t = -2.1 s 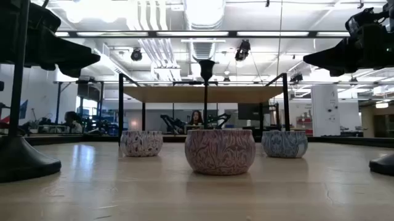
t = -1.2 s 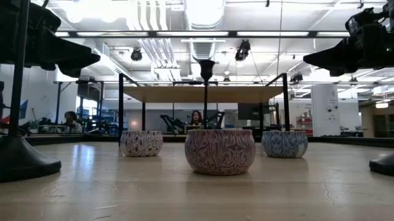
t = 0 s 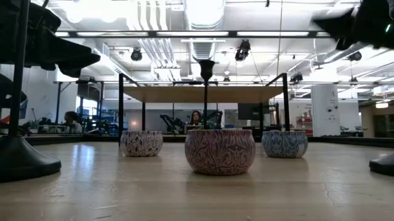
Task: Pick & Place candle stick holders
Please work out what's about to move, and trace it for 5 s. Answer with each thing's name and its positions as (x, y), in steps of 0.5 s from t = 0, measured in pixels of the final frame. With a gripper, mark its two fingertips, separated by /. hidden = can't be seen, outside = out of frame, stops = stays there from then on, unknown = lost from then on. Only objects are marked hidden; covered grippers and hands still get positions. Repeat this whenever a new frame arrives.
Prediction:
robot's right gripper: (311, 18)/(311, 19) outside outside outside outside outside (302, 9)/(301, 11) (299, 28)/(298, 30) (299, 59)/(299, 60) (302, 78)/(302, 79) (302, 78)/(302, 79)

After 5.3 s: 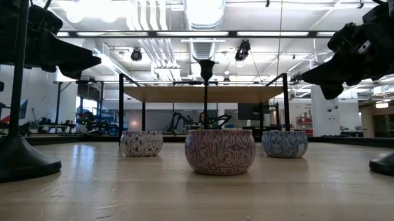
robot's right gripper: (302, 78)/(302, 79) (302, 78)/(302, 79) (302, 78)/(302, 79) (302, 77)/(302, 79) (302, 78)/(302, 79) (302, 77)/(302, 79) (302, 77)/(302, 79) (300, 68)/(299, 70) outside (276, 14)/(275, 15) (269, 30)/(269, 30)

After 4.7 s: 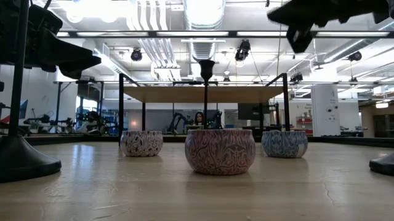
black candlestick holder: (206, 107) (206, 107) (206, 107) (206, 107) (206, 107) (206, 107) (204, 98) (211, 69) (233, 32) (239, 57) (240, 66)
robot's right gripper: (268, 17)/(268, 17) (263, 53)/(263, 53) (244, 81)/(244, 81) (224, 96)/(227, 99) (208, 102)/(214, 104) (201, 97)/(205, 99) (202, 99)/(202, 99) (212, 39)/(212, 39) (234, 15)/(234, 15) (235, 51)/(235, 51) (239, 53)/(239, 53)

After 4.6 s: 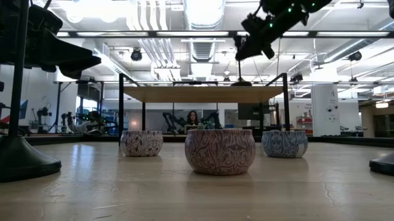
black candlestick holder: (239, 64) (240, 66) (241, 68) (244, 69) (248, 70) stops
robot's right gripper: (237, 57)/(237, 57) (242, 51)/(242, 51) (243, 56)/(243, 56) (243, 61)/(243, 61) (245, 63)/(245, 63) (245, 66)/(245, 66) (245, 67)/(245, 68) (243, 64)/(245, 66) (247, 67)/(251, 70) (291, 34)/(293, 41) outside

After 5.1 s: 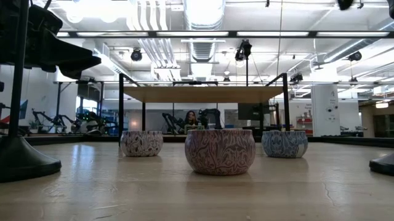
black candlestick holder: (383, 163) (383, 163) (383, 163) (383, 163) (383, 163) (383, 163) (383, 163) (383, 163) (383, 163) (383, 163) (385, 153)

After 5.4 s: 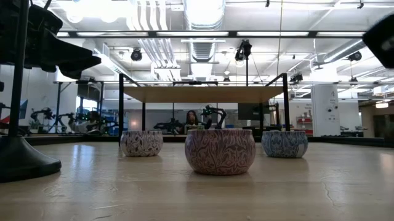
black candlestick holder: (390, 133) (320, 32) (257, 27) (237, 39) (232, 50) (227, 60) (240, 48) (258, 40) (242, 42) (228, 52) (230, 58)
robot's right gripper: outside outside (254, 8)/(254, 8) (233, 33)/(233, 33) (228, 42)/(228, 42) (224, 55)/(224, 55) (236, 45)/(236, 46) (256, 34)/(256, 35) (240, 38)/(240, 38) (227, 48)/(227, 48) (230, 54)/(230, 54)

